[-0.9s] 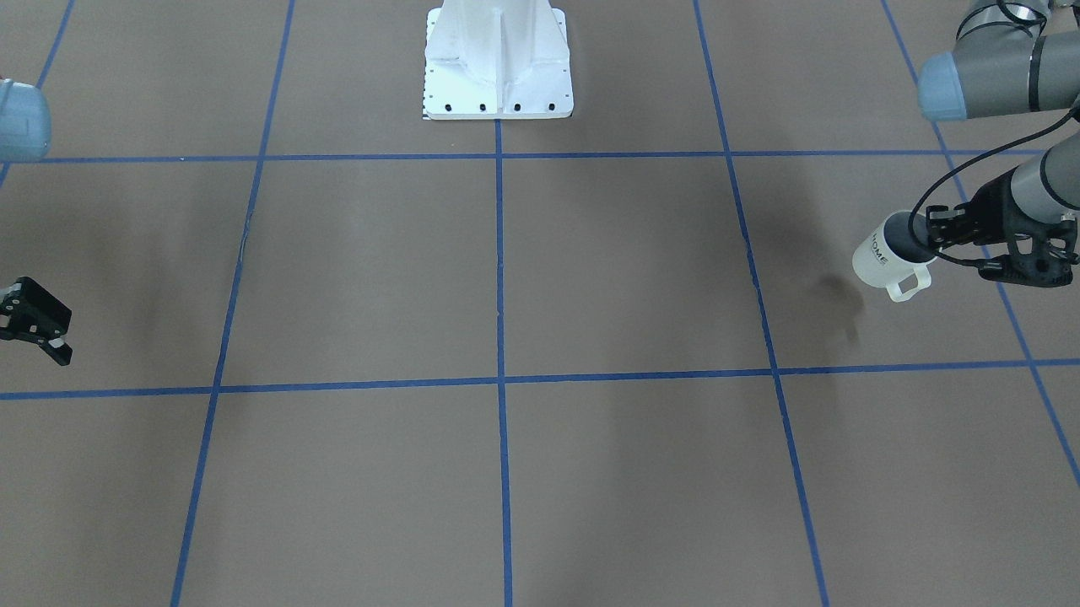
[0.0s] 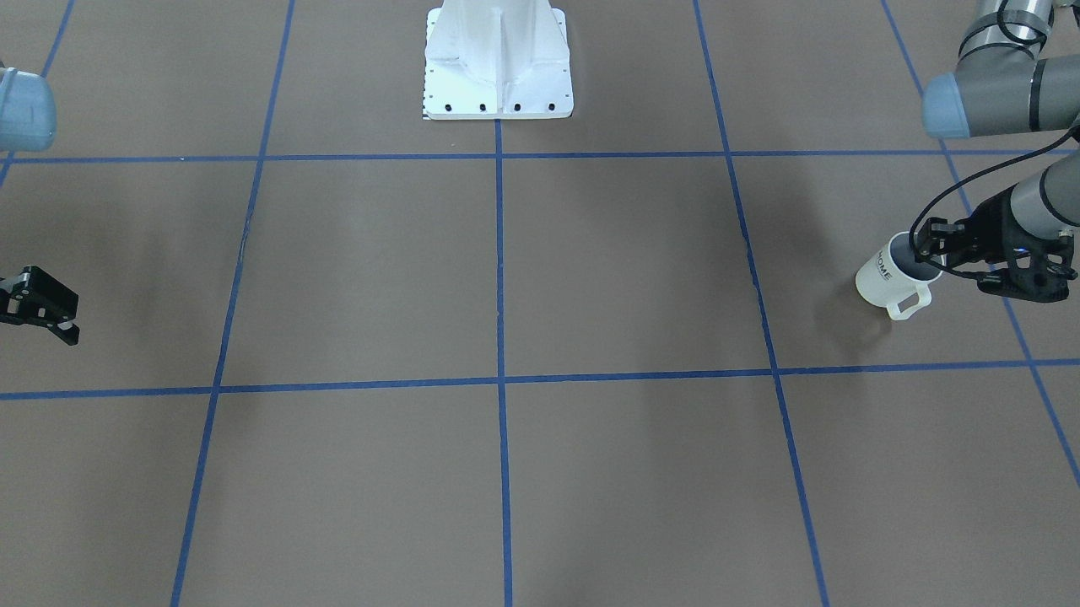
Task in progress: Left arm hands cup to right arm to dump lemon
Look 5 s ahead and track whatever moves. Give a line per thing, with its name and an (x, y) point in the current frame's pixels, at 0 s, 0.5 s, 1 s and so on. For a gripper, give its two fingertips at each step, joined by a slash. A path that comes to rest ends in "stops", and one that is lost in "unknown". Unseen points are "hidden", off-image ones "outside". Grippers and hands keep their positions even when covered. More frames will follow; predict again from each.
robot's left gripper: (941, 263)/(919, 259) (1011, 261)/(947, 253) outside/(1042, 255) outside outside outside outside outside outside outside outside
robot's right gripper: (23, 387)/outside outside outside outside outside outside outside outside outside stops

